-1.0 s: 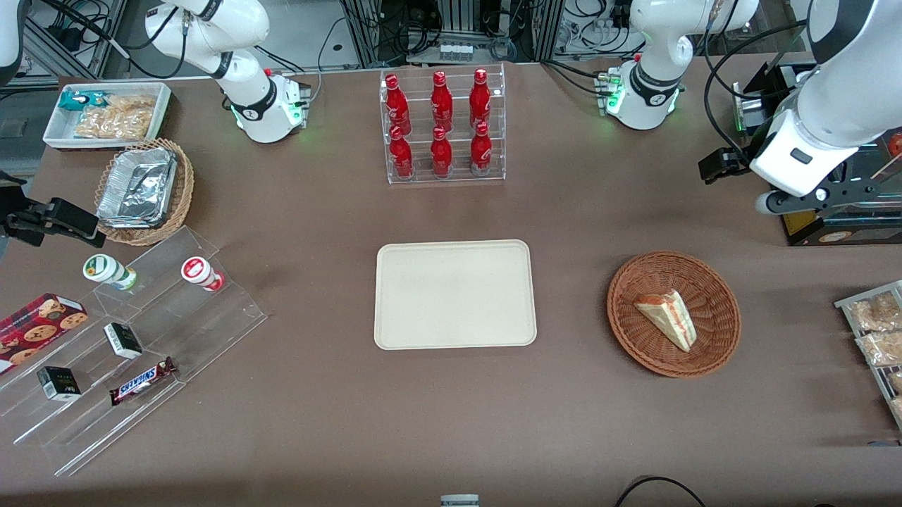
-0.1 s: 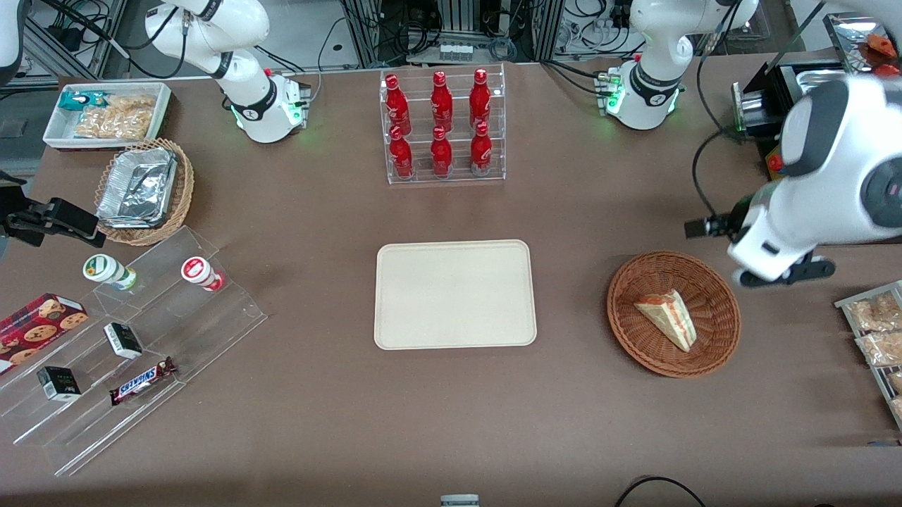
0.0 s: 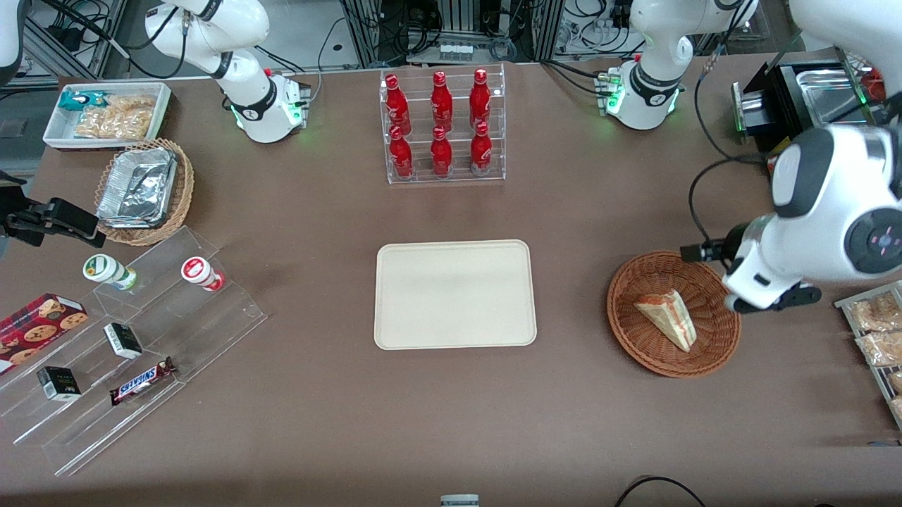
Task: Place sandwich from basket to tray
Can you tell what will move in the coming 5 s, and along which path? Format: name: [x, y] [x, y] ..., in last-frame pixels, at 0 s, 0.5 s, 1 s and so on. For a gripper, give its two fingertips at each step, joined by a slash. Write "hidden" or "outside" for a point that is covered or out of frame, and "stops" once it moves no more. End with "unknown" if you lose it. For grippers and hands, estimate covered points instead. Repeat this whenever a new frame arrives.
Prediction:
wrapped triangular sandwich: [668, 318] [668, 318] [668, 318] [668, 318] [668, 318] [668, 318] [665, 321] [628, 324] [533, 304] [462, 289] [457, 287]
gripper: [688, 253]/[736, 244] [676, 303]/[708, 279] [656, 311]/[682, 285] [663, 316]/[690, 289] [667, 318]/[693, 289] [653, 324]/[676, 294] [650, 316]/[661, 303] [631, 314]/[637, 309] [516, 270]/[523, 269] [457, 264]/[463, 263] [447, 274]/[468, 270]

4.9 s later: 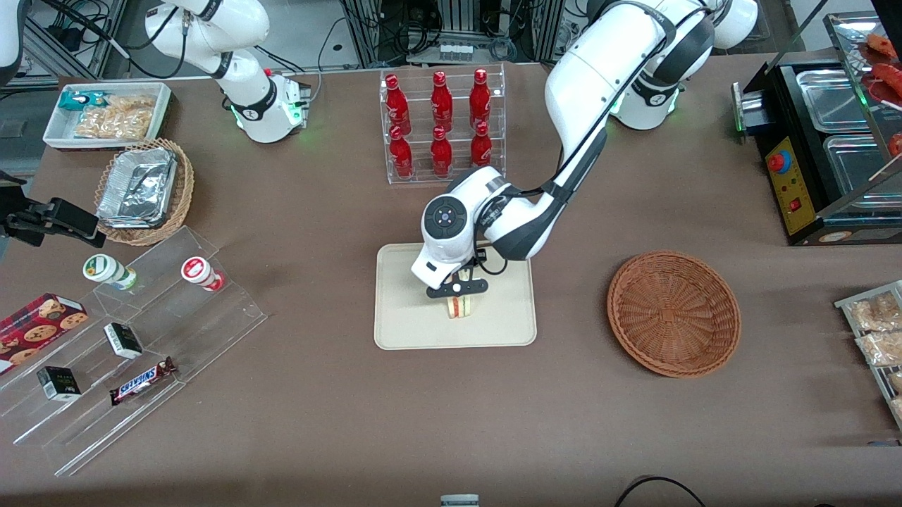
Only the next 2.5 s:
gripper: [449, 270]/[465, 268] [451, 282]/[491, 274] [544, 269]/[591, 261] [672, 247]/[726, 238] [722, 184]/[779, 173] [719, 174]/[775, 163]

